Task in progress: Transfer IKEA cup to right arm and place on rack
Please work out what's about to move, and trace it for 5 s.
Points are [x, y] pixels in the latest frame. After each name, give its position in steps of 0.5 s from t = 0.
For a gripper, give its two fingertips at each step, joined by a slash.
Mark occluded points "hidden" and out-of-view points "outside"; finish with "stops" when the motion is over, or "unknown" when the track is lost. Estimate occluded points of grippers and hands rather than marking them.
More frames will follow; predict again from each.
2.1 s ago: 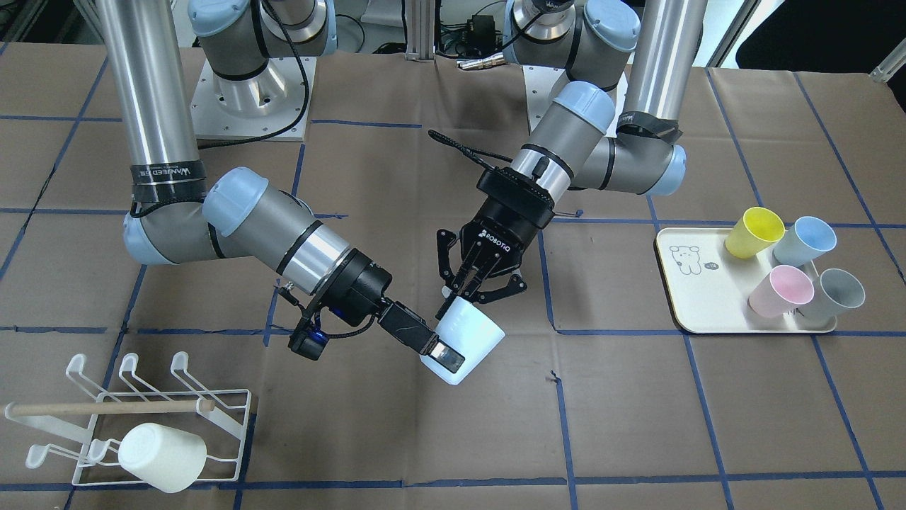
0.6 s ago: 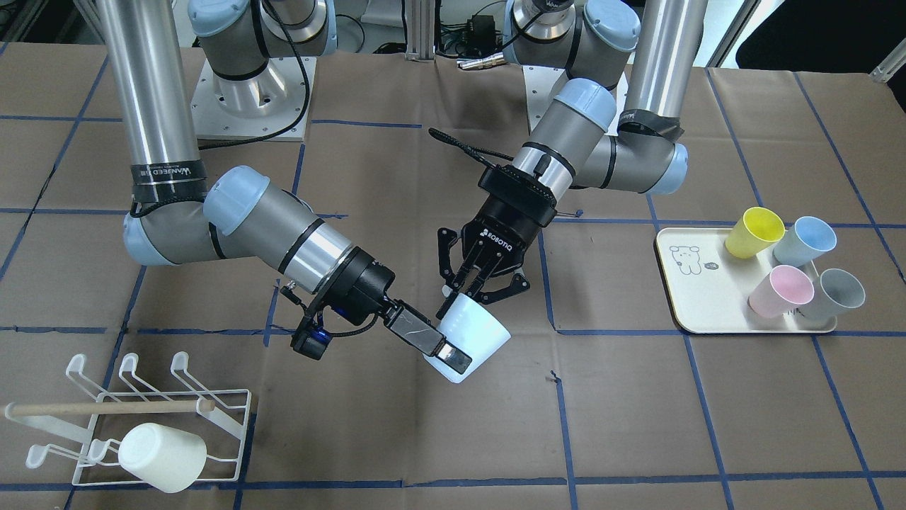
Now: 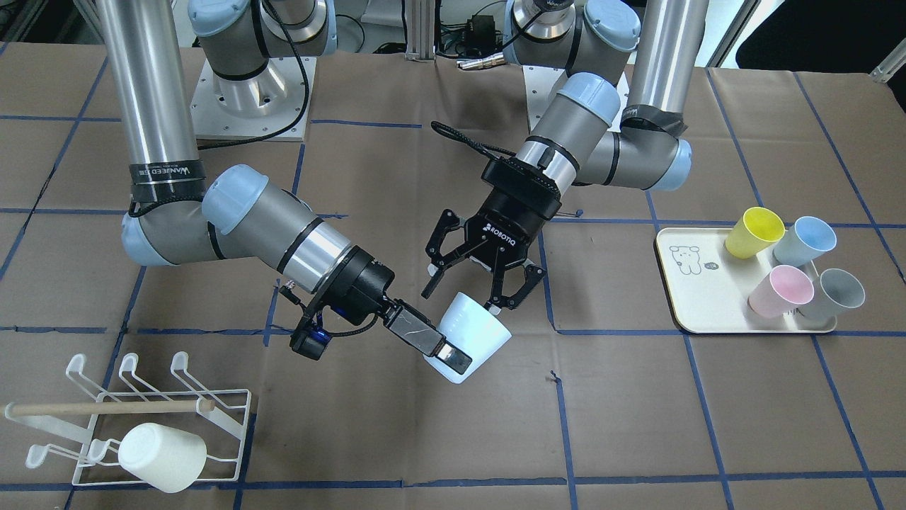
pale blue cup: [469, 339] [436, 354] [403, 370] [370, 386] [265, 406] [149, 427] [85, 435] [29, 441] [14, 455] [4, 470] [6, 472]
robot's left gripper: [464, 328]/[428, 303] [496, 319]/[434, 280] [552, 285]/[489, 251] [602, 270]/[539, 244] [653, 261]/[590, 254] [668, 226]/[605, 230] [653, 214]/[589, 219] [656, 218]/[591, 224] [659, 216]/[593, 221] stops
robot's right gripper: [465, 365]/[457, 355] [463, 366]/[455, 356] [443, 377]/[437, 369] [384, 402]/[376, 406] [302, 421]/[278, 441] [186, 426]/[140, 453] [81, 435]/[15, 457] [32, 446]/outside outside outside [2, 486]/outside

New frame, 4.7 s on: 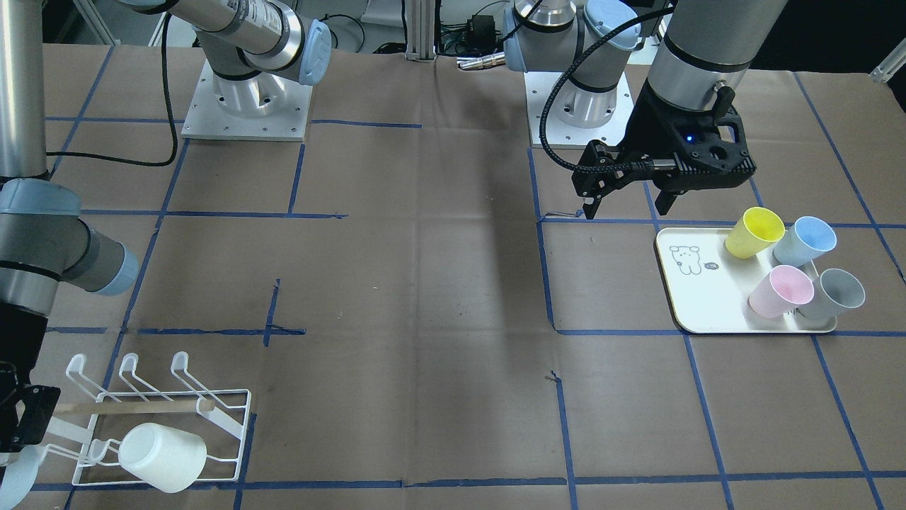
pale blue cup: [0, 476] [10, 469] [20, 462] [35, 462] [50, 462] [62, 462] stops
robot's right gripper: outside [12, 482]/outside [24, 476]/outside [31, 469]/outside outside outside [57, 379]/outside [199, 289]/[128, 295] [240, 196]/[170, 200] [243, 172]/[170, 168] [257, 173]/[187, 168]

